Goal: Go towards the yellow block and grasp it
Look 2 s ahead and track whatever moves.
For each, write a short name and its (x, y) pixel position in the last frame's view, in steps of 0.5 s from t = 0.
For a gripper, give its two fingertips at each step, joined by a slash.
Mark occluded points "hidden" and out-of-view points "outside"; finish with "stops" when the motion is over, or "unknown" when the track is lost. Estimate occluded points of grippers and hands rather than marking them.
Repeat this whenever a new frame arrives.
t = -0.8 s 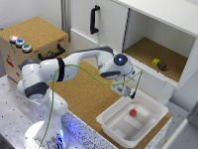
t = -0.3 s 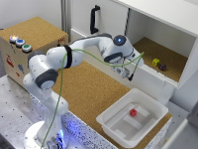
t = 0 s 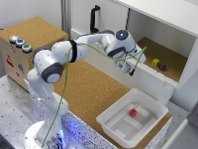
gripper: (140, 59)/(131, 53) (149, 58)/(140, 53) (154, 62)/(145, 57) (156, 62)/(148, 56) (159, 62)/(151, 56)

